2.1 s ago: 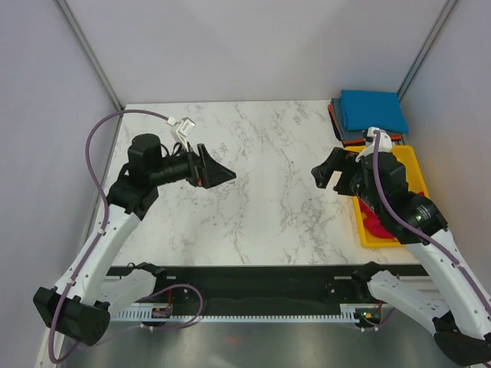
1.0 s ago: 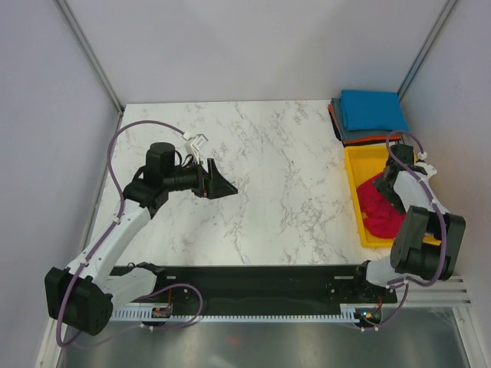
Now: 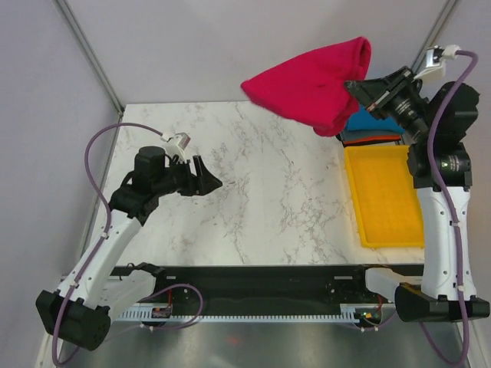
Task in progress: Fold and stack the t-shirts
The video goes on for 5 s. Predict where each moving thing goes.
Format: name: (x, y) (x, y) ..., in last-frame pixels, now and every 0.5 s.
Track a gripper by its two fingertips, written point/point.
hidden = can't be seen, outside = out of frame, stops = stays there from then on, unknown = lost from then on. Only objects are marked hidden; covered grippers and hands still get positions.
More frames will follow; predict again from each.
red t-shirt: (313, 84) (267, 200) (267, 200) (268, 195) (269, 185) (270, 174) (274, 187) (275, 191) stops
robot's left gripper: (206, 182)/(221, 182) (212, 199)/(226, 197) (234, 213)/(248, 210) (245, 206)/(245, 206) (211, 123)/(211, 123) (219, 130)/(219, 130) (210, 175)/(220, 173) (213, 207)/(225, 204) (221, 176)/(221, 176) (221, 204)/(232, 204) (224, 214)/(230, 214)
robot's right gripper: (347, 84)/(347, 84) (303, 180)/(315, 187) (297, 180)/(310, 184) (299, 185)/(299, 185) (332, 119)/(332, 119) (327, 144)/(327, 144) (311, 153)/(313, 154) (316, 158)/(326, 162) (311, 214)/(322, 219) stops

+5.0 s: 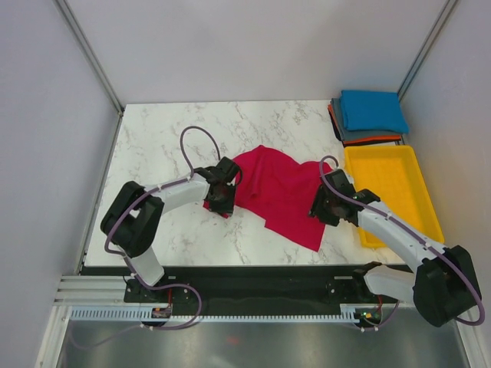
red t-shirt: (275, 192) (272, 189) (271, 188) (271, 188) (269, 186) (266, 183) (264, 180) (263, 170) (261, 142) (244, 182) (242, 182)
robot's left gripper: (224, 214)/(230, 214) (224, 172)/(224, 172) (189, 167)/(201, 165) (196, 191)/(210, 187) (197, 187)/(211, 184) (195, 190)/(212, 184) (188, 196)/(203, 187) (199, 162)/(199, 162) (180, 120)/(180, 120) (172, 203)/(185, 195) (170, 209)/(176, 203)
robot's right gripper: (308, 215)/(319, 220) (307, 214)/(319, 219) (309, 220)/(321, 226) (312, 238)/(322, 245) (311, 247)/(320, 254) (318, 223)/(318, 223) (329, 186)/(329, 186) (335, 155)/(335, 155) (347, 68)/(347, 68) (330, 192)/(330, 192) (325, 191)/(325, 191)

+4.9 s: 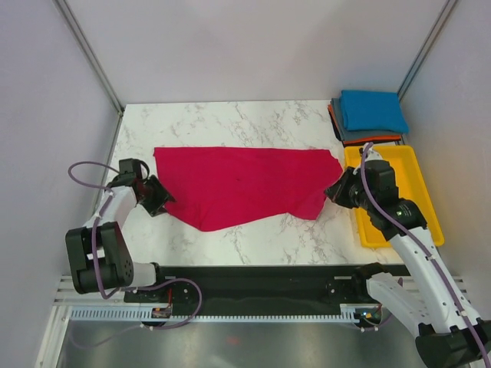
red t-shirt: (242, 182) (242, 182) (242, 182) (242, 182) (244, 182) (268, 176) (290, 193) (262, 185) (272, 91) (244, 143) (247, 175)
robot's left gripper: (167, 209)/(175, 201) (184, 202)/(192, 198) (190, 209)/(197, 206) (194, 208)/(201, 205) (195, 197)/(195, 197) (178, 137)/(178, 137) (140, 153)/(140, 153) (178, 101)/(178, 101) (150, 70)/(150, 70) (164, 194)/(164, 194) (150, 161)/(150, 161)
robot's right gripper: (325, 191)/(325, 191) (324, 190)/(324, 190) (325, 190)/(325, 190) (325, 190)/(325, 190) (327, 190)/(327, 190) (353, 129)/(353, 129) (424, 154)/(424, 154) (333, 76)/(333, 76) (371, 38)/(371, 38) (324, 185)/(324, 185) (337, 174)/(337, 174)

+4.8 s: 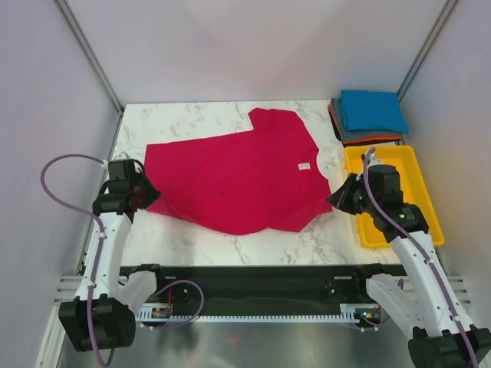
red t-shirt: (245, 175) (249, 174) (255, 151) (261, 128) (268, 73) (262, 142) (257, 174) stops
robot's left gripper: (158, 193)/(158, 193) (129, 139)/(129, 139) (131, 123)/(131, 123) (166, 74)/(166, 74) (146, 67)/(146, 67) (166, 189)/(166, 189) (143, 197)/(143, 197) (158, 198)/(158, 198) (162, 204)/(162, 204) (163, 203)/(163, 203) (162, 194)/(162, 194)
robot's right gripper: (327, 199)/(327, 199) (393, 154)/(393, 154) (403, 137)/(403, 137) (340, 60)/(340, 60) (397, 42)/(397, 42) (334, 196)/(334, 196) (330, 217)/(330, 217) (339, 206)/(339, 206) (351, 225)/(351, 225) (346, 216)/(346, 216) (342, 183)/(342, 183)

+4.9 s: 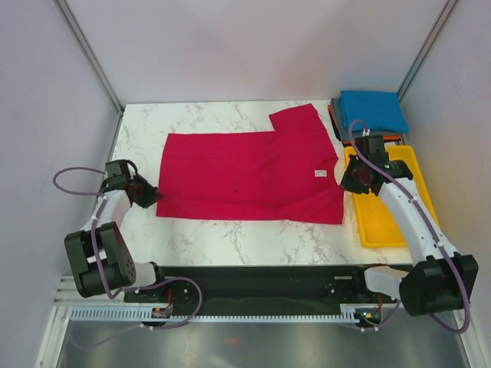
robot's left gripper: (162, 195)/(162, 195) (162, 187)/(162, 187) (162, 184)/(162, 184) (162, 182)/(162, 182) (161, 179)/(161, 179) (154, 180)/(160, 176) (170, 197)/(176, 192) (162, 199)/(169, 194) (166, 179)/(174, 174) (167, 177)/(176, 172) (179, 178)/(187, 173)
robot's right gripper: (343, 187)/(343, 187) (336, 170)/(336, 170) (334, 164)/(334, 164) (333, 152)/(333, 152) (330, 153)/(330, 153) (316, 153)/(319, 154) (322, 204)/(322, 204) (329, 205)/(329, 205) (329, 198)/(329, 198) (326, 188)/(329, 189) (299, 179)/(306, 184)

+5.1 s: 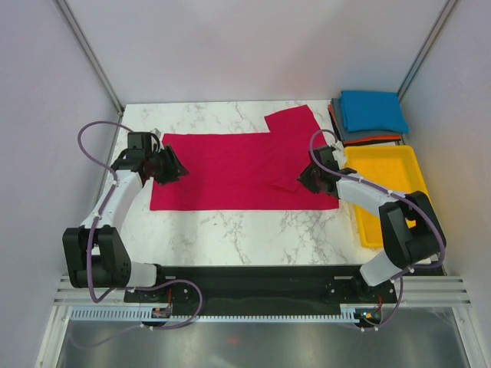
robot's left gripper: (179, 177)/(188, 173) (180, 177)/(188, 172) (179, 177)/(188, 172) (179, 177)/(188, 172) (179, 177)/(187, 172) (179, 177)/(187, 173) (186, 179)/(197, 174) (240, 173)/(249, 173) (258, 169)/(267, 170) (264, 171)/(272, 172) (271, 171)/(271, 171)
robot's right gripper: (298, 179)/(303, 184) (293, 185)/(298, 190) (292, 186)/(295, 188) (292, 186)/(292, 186) (277, 165)/(277, 165) (269, 167)/(269, 167) (267, 160)/(274, 162) (305, 145)/(311, 148) (303, 150)/(309, 153) (304, 154)/(307, 156) (307, 155)/(307, 155)

